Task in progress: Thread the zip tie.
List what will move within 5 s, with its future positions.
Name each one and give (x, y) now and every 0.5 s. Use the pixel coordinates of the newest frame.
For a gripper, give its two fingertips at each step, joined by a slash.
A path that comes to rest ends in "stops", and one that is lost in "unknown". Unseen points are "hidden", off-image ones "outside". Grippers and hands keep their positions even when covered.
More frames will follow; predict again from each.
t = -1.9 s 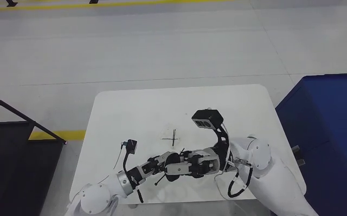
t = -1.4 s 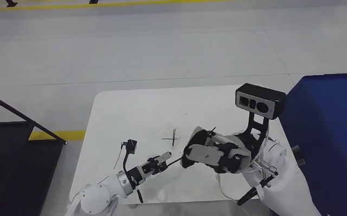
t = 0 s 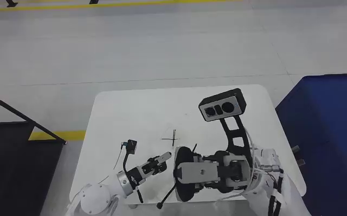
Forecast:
black zip tie: (179, 177) (222, 188) (177, 175) (172, 155) (188, 168) (193, 146) (198, 123) (218, 104) (227, 100) stops
robot's right gripper: (178, 174)/(177, 174) (223, 179)/(222, 177) (161, 194)/(161, 193) (160, 171)/(160, 170) (183, 163)/(182, 164) (163, 177)/(163, 177) (163, 152)/(163, 151) (217, 100)/(216, 100) (222, 98)/(222, 98) stops

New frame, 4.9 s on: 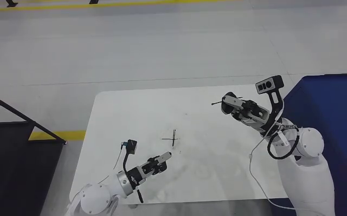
black zip tie: (227, 100) (230, 91) (235, 93) (240, 97) stops
robot's left gripper: (164, 162)/(171, 153) (164, 162)/(171, 153) (167, 143)/(193, 142) (167, 137)/(198, 131) (159, 128)/(191, 126) (163, 132)/(194, 133) (170, 131)/(180, 131) (170, 132)/(180, 132) (169, 132)/(178, 132) (170, 133)/(178, 133) (176, 133)/(176, 133)
robot's right gripper: (222, 98)/(222, 98) (227, 87)/(227, 87) (229, 93)/(228, 93) (235, 95)/(235, 95) stops

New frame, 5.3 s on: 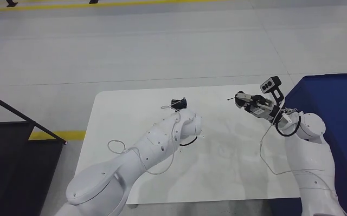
black zip tie: (240, 97) (239, 97) (240, 104) (241, 115) (239, 124) (235, 130) (235, 133) stops
black zip tie: hidden (198, 129) (201, 125) (207, 119) (214, 117) (220, 123) (223, 128) stops
robot's left gripper: (180, 128)/(180, 128) (186, 123)/(186, 123) (196, 111)/(196, 111) (207, 108)/(207, 108) (207, 107)/(208, 107) (218, 113)/(218, 113) (222, 119)/(223, 120) stops
robot's right gripper: (235, 95)/(235, 95) (235, 95)/(235, 95) (234, 116)/(234, 116) (233, 120)/(233, 120) (238, 121)/(238, 121) (231, 131)/(231, 131) stops

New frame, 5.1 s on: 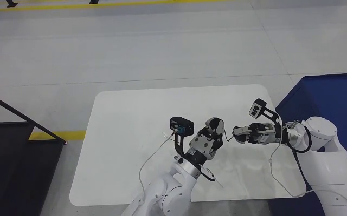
black zip tie: (235, 134) (235, 134) (235, 134) (235, 134) (235, 134) (234, 134) (232, 134) (232, 132) (231, 130) (232, 128) (232, 127)
robot's left gripper: (222, 120)/(223, 120) (223, 120)/(223, 120) (225, 120)/(226, 120) (225, 119)/(225, 119) (224, 119)/(224, 119) (224, 120)/(225, 120) (223, 120)/(224, 120) (223, 121)/(223, 121) (221, 122)/(222, 122) (219, 123)/(220, 123) (196, 117)/(221, 122)
robot's right gripper: (232, 133)/(232, 133) (232, 133)/(232, 133) (232, 133)/(232, 133) (232, 133)/(232, 133) (232, 133)/(232, 133) (232, 133)/(232, 133) (229, 132)/(229, 133) (230, 130)/(229, 131) (228, 129)/(228, 130) stops

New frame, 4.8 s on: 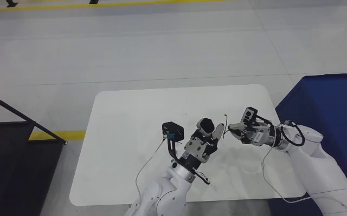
black zip tie: (232, 129) (232, 125) (233, 122) (234, 118) (234, 118) (234, 118) (234, 118) (234, 118) (236, 115) (238, 111) (239, 110)
black zip tie: (226, 126) (226, 121) (227, 116) (227, 112) (227, 112) (227, 112) (227, 112) (228, 112) (230, 118) (232, 125) (233, 130)
robot's left gripper: (210, 120)/(224, 124) (195, 120)/(226, 129) (187, 118)/(223, 129) (193, 123)/(233, 141) (203, 120)/(234, 133) (220, 121)/(229, 126) (220, 119)/(229, 123) (220, 117)/(226, 120) (224, 119)/(224, 119) (230, 127)/(230, 128) (232, 134)/(232, 134)
robot's right gripper: (228, 127)/(227, 127) (228, 117)/(228, 117) (229, 115)/(228, 115) (229, 115)/(228, 115) (229, 115)/(228, 115) (229, 115)/(228, 115) (229, 115)/(228, 115) (229, 115)/(228, 115) (229, 115)/(228, 115) (237, 105)/(236, 105) (236, 106)/(236, 107)

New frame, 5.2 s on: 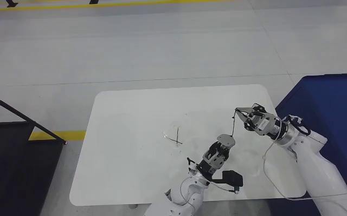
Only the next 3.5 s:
black zip tie: (238, 111) (237, 112) (240, 109) (238, 110) (238, 110) (224, 112) (190, 122) (184, 127)
black zip tie: (233, 131) (228, 127) (220, 117) (217, 120) (217, 121) (206, 125) (177, 135) (174, 140)
robot's left gripper: (232, 135)/(233, 135) (224, 132)/(234, 140) (159, 116)/(193, 124) (137, 129)/(179, 144) (137, 129)/(179, 144) (137, 129)/(179, 144) (119, 126)/(167, 141) (119, 126)/(167, 141)
robot's right gripper: (235, 108)/(235, 108) (233, 111)/(233, 112) (233, 106)/(233, 107) (233, 106)/(233, 107) (233, 106)/(233, 107) (222, 110)/(222, 110) (189, 120)/(189, 120) (181, 122)/(183, 128)

